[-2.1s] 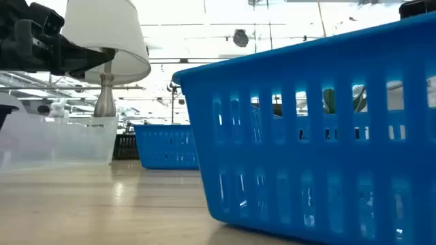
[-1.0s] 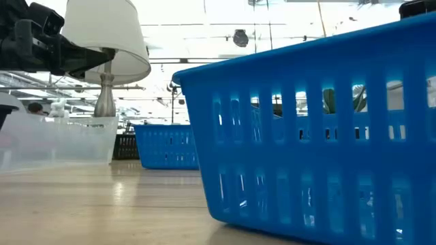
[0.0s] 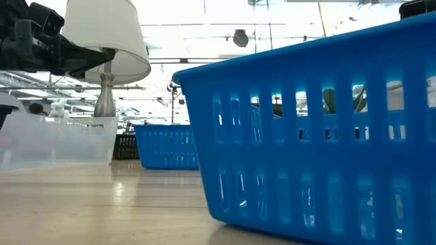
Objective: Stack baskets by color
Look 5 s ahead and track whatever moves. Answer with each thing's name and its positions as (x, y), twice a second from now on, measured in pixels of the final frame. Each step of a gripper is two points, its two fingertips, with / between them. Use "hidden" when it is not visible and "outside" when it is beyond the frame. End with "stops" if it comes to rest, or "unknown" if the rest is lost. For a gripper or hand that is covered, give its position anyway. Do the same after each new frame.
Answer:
robot's right gripper: (349, 59)/(349, 59) (349, 59)/(349, 59) (349, 59)/(349, 59) (349, 59)/(349, 59) (349, 59)/(349, 59) (349, 59)/(349, 59) (349, 51)/(349, 51) (348, 35)/(348, 35) outside outside outside

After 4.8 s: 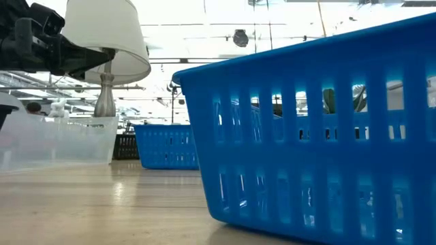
robot's left gripper: (108, 58)/(107, 57) (105, 33)/(104, 32) outside outside outside outside outside outside outside stops
robot's right gripper: outside outside outside outside outside (272, 18)/(272, 18) (280, 40)/(280, 40) (302, 50)/(300, 55) (311, 101)/(304, 106) (308, 128)/(302, 129) (310, 131)/(309, 131)

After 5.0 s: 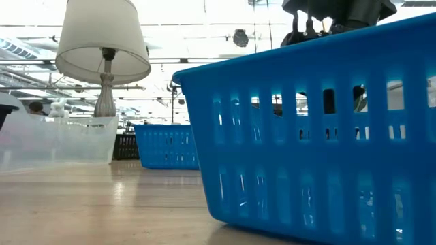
black plastic basket: (319, 148) (309, 130) (300, 112) (311, 133) (318, 146) (319, 148) (319, 148) (319, 148) (300, 128) (282, 108) (259, 86)
robot's left gripper: outside outside outside outside outside outside outside outside outside outside (216, 21)/(206, 22)
robot's right gripper: (310, 131)/(309, 131) (304, 103)/(304, 103) (307, 89)/(306, 90) (318, 104)/(318, 104) (312, 119)/(311, 119) (313, 118)/(309, 119) (321, 127)/(315, 127) (322, 130)/(315, 130) (316, 125)/(315, 125) (282, 74)/(282, 74) (273, 65)/(273, 65)

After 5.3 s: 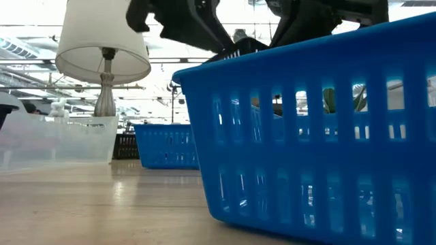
black plastic basket: (236, 71) (236, 69) (208, 71) (175, 83) (142, 94) (143, 102) (144, 111) (145, 119) (146, 122) (145, 130) (145, 140)
robot's left gripper: (233, 45)/(222, 49) (226, 57)/(222, 59) (207, 56)/(207, 56) (173, 55)/(173, 55) (154, 84)/(154, 84) (154, 107)/(154, 107) (158, 105)/(158, 105) (156, 114)/(156, 115) (160, 114)/(161, 115) (157, 118)/(158, 121) (162, 103)/(167, 108)
robot's right gripper: (268, 53)/(268, 53) (270, 51)/(269, 51) (260, 43)/(254, 38) (262, 21)/(260, 14) (268, 42)/(267, 35) stops

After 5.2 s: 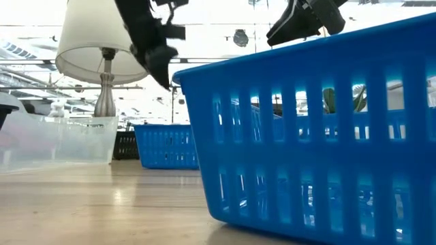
robot's left gripper: (163, 85)/(167, 88) (157, 47)/(159, 47) (145, 17)/(144, 13) (141, 11)/(140, 4) (136, 9)/(134, 1) stops
robot's right gripper: (267, 40)/(267, 35) (263, 33)/(263, 34) outside outside outside outside outside outside outside outside outside

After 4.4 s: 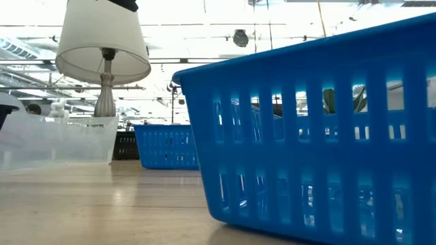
clear plastic basket: hidden (378, 15) (287, 26) (258, 44) (240, 54) hidden hidden hidden hidden hidden hidden
robot's left gripper: (137, 9)/(135, 2) (137, 9)/(135, 1) (135, 7)/outside (133, 9)/(130, 3) (133, 9)/(130, 3) (133, 9)/(130, 2) (132, 16)/(129, 10) stops
robot's right gripper: outside outside (314, 6)/(314, 6) (246, 35)/(246, 35) (232, 72)/(232, 72) (228, 102)/(228, 102) (228, 111)/(228, 111) (230, 117)/(230, 116) (231, 116)/(231, 116) (229, 116)/(229, 115) (224, 115)/(225, 113)

